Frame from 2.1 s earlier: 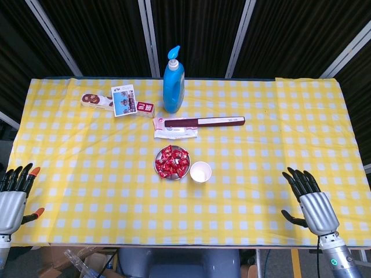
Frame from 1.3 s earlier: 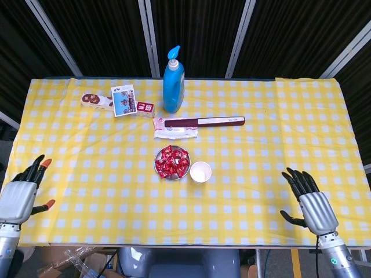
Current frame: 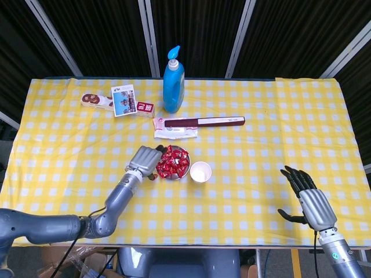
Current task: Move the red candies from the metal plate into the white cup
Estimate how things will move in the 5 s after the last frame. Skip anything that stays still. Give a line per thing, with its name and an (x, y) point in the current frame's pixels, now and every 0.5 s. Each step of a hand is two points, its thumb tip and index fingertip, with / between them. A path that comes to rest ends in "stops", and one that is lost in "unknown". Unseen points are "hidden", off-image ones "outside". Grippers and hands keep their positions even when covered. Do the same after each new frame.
red wrapped candy: (164, 173) (165, 173) (165, 169) (165, 165) (169, 158) (187, 159) (200, 170) (199, 174) stops
red wrapped candy: (159, 165) hidden hidden hidden hidden hidden (148, 167) (148, 167) (148, 167) hidden hidden
left robot hand: (157, 175)/(166, 150) (161, 176)/(172, 151) (161, 173)/(169, 151) (162, 169)/(167, 150) (166, 162)/(173, 147) (184, 162)/(190, 149) (197, 173)/(204, 161) (189, 171)/(199, 152) (175, 170)/(186, 144) (165, 175)/(176, 147) (169, 173)/(177, 153)

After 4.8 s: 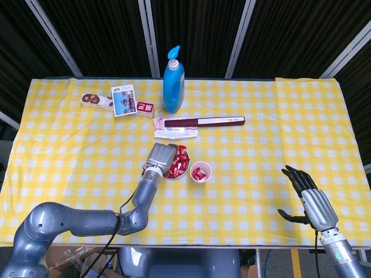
red wrapped candy: (170, 164) hidden (168, 156) (187, 156) (201, 171) (199, 174) stops
red wrapped candy: (183, 150) (185, 158) (184, 159) (184, 159) hidden hidden (184, 159) (185, 159) (182, 159) (175, 160) (174, 159)
red wrapped candy: (184, 158) (185, 165) (184, 166) (184, 166) hidden hidden (184, 166) stops
left robot hand: (166, 174)/(176, 150) (171, 171)/(177, 155) (165, 161)/(170, 148) (183, 163)/(190, 149) (197, 176)/(206, 162) (188, 171)/(199, 146) (173, 173)/(187, 146) (174, 172)/(186, 151) (171, 171)/(181, 155) (166, 167)/(174, 153) (171, 162)/(178, 149)

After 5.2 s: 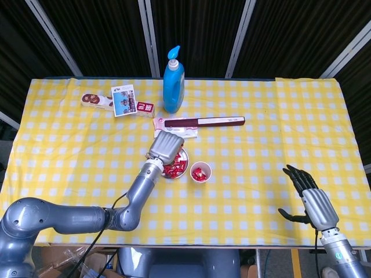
red wrapped candy: (178, 154) (200, 168) (201, 171) stops
red wrapped candy: (174, 159) hidden hidden hidden (175, 159) (176, 159) hidden (175, 164) (176, 162) (183, 159) (194, 163)
left robot hand: (174, 161)/(181, 148) (196, 173)/(204, 160) (196, 175)/(206, 155) (175, 171)/(187, 147) (167, 173)/(177, 150) (168, 174)/(177, 154) (169, 173)/(176, 158) (169, 170)/(176, 156) (171, 167)/(178, 153) (175, 163)/(182, 150) (187, 166)/(194, 153)

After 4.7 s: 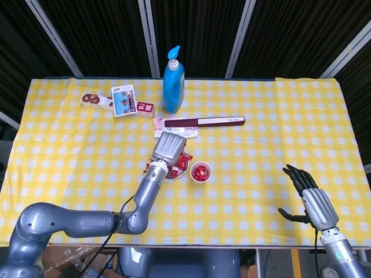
red wrapped candy: (148, 169) (148, 169) (148, 169) hidden (148, 169) (148, 169) (151, 168) (158, 157) (179, 158) (200, 166) (203, 170)
red wrapped candy: (187, 156) (199, 167) (201, 170) stops
left robot hand: (178, 161)/(185, 148) (194, 170)/(201, 157) (195, 173)/(205, 155) (172, 164)/(181, 138) (141, 174)/(147, 153) (144, 177)/(150, 159) (149, 176)/(154, 163) (155, 167)/(161, 152) (176, 167)/(183, 152) (196, 173)/(203, 158) (196, 174)/(204, 155)

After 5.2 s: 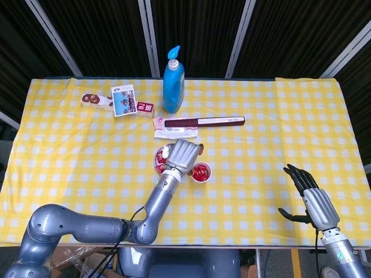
red wrapped candy: hidden (184, 159) (184, 160) (184, 161) (183, 159) (199, 163) (203, 169) (203, 171) stops
left robot hand: (193, 173)/(201, 152) (174, 168)/(182, 147) (175, 169)/(182, 150) (178, 168)/(184, 154) (177, 166)/(183, 152) (193, 168)/(199, 155) (198, 173)/(205, 160) (199, 175)/(207, 161) (197, 173)/(207, 154) (185, 169)/(193, 149) (165, 174)/(173, 153)

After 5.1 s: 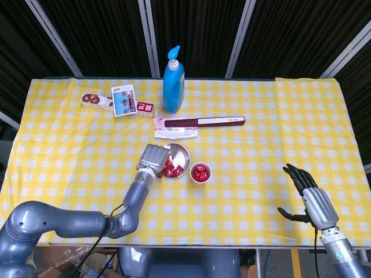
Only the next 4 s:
left robot hand: (161, 175)/(169, 153) (167, 176)/(176, 155) (169, 174)/(177, 154) (173, 174)/(180, 158) (173, 170)/(180, 156) (185, 169)/(192, 154) (200, 174)/(208, 159) (196, 174)/(205, 154) (184, 162)/(190, 140)

